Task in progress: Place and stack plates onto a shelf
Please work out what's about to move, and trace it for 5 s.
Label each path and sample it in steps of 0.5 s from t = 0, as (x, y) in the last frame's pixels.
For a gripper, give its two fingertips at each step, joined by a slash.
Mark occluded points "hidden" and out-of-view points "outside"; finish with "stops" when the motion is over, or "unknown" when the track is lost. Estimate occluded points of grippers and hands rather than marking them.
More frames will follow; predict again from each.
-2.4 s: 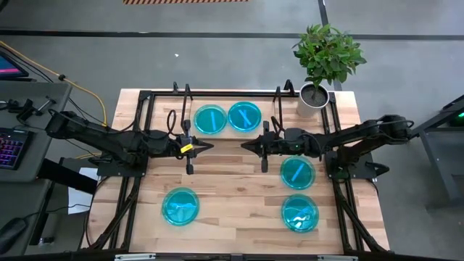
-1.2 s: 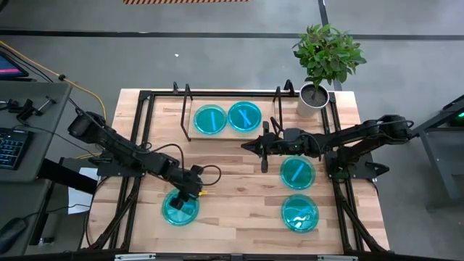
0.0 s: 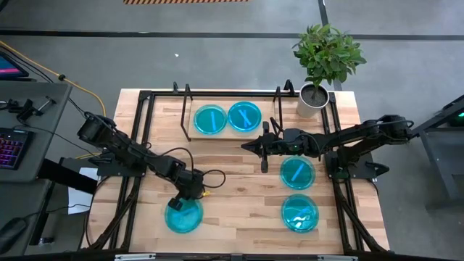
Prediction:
teal plastic plate: (183, 215) (204, 194) (226, 138) (223, 124) (219, 111) (221, 110) (222, 109) (222, 107) (216, 106) (215, 109) (217, 112)
robot's left gripper: (194, 198)/(194, 199) (207, 177)/(207, 177) (212, 131)/(212, 131) (206, 115)/(206, 115) (201, 109)/(201, 109) (197, 102)/(197, 102) (207, 104)/(207, 104) (206, 100)/(206, 100) (203, 95)/(203, 95) (206, 100)/(206, 100) (208, 104)/(208, 104)

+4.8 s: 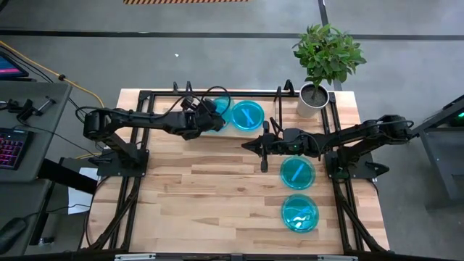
robot's left gripper: (208, 103)/(208, 103) (208, 105)/(208, 105) (207, 105)/(208, 106) (206, 104)/(210, 108) (204, 101)/(208, 105) (222, 126)/(225, 132) (220, 143)/(220, 151) stops
robot's right gripper: (242, 146)/(242, 146) (242, 146)/(242, 146) (242, 146)/(242, 146) (242, 146)/(242, 146) (242, 146)/(242, 146) (242, 146)/(242, 146) (242, 146)/(242, 145) (242, 145)/(242, 145) (256, 172)/(256, 172) (306, 176)/(306, 176) (315, 170)/(315, 170)

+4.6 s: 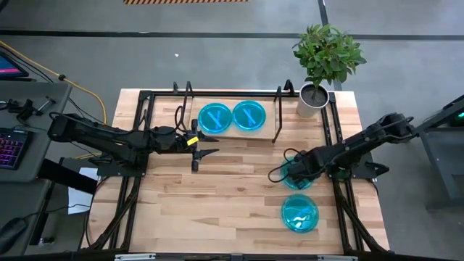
teal plastic plate: (297, 173) (297, 173) (297, 173) (297, 173) (297, 174) (283, 179) (264, 186) stops
robot's right gripper: (311, 175)/(311, 175) (313, 166)/(313, 166) (311, 158)/(311, 158) (312, 154)/(312, 154) (313, 163)/(313, 163) (301, 171)/(301, 171) (274, 169)/(274, 169) (271, 169)/(271, 169) (275, 169)/(275, 168) stops

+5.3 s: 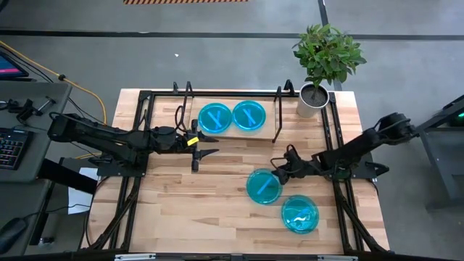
teal plastic plate: (264, 186) (263, 187) (261, 187) (256, 186) (248, 171) (242, 134) (250, 108) stops
robot's left gripper: (219, 142)/(219, 149) (219, 142)/(219, 149) (219, 142)/(219, 149) (219, 142)/(219, 149) (219, 142)/(219, 149) (213, 149)/(213, 157) (209, 158)/(207, 166) stops
robot's right gripper: (271, 172)/(276, 169) (268, 174)/(272, 171) (270, 173)/(270, 173) (269, 171)/(269, 171) (254, 165)/(254, 165) (248, 123)/(248, 123) (262, 97)/(262, 97) (256, 96)/(256, 96) stops

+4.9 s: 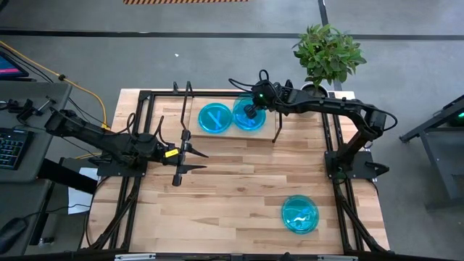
robot's left gripper: (209, 158)/(207, 166) (209, 158)/(207, 166) (209, 158)/(207, 166) (209, 158)/(207, 166) (209, 158)/(207, 167) (209, 146)/(210, 155) (214, 143)/(215, 151) stops
robot's right gripper: (255, 98)/(255, 98) (254, 100)/(254, 100) (254, 100)/(255, 100) (251, 102)/(256, 98) (249, 110)/(253, 105) (253, 145)/(254, 137) (252, 146)/(253, 138) (268, 177)/(268, 171) (293, 199)/(295, 194) stops

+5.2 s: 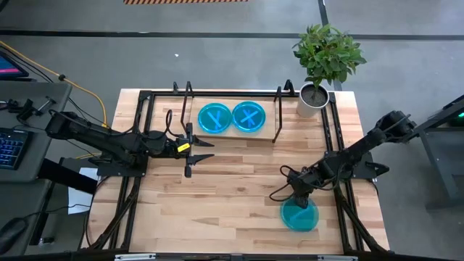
teal plastic plate: (299, 213) (281, 214) (278, 214) (275, 215) (271, 215) (269, 217) (263, 216) (245, 203) (221, 161) (216, 134) (215, 113)
robot's left gripper: (215, 146)/(215, 154) (215, 146)/(215, 154) (215, 146)/(215, 154) (214, 146)/(215, 154) (214, 146)/(214, 154) (214, 146)/(214, 154) (214, 146)/(214, 154) (206, 139)/(206, 147) (203, 141)/(203, 149) (201, 153)/(200, 162) (200, 148)/(200, 157)
robot's right gripper: (295, 197)/(296, 194) (282, 194)/(282, 194) (265, 180)/(265, 180) (271, 187)/(271, 186) (265, 197)/(268, 189) (265, 207)/(266, 200) (265, 202)/(265, 202) (248, 189)/(248, 189) (225, 150)/(225, 150) (233, 98)/(233, 98) (228, 101)/(228, 101)

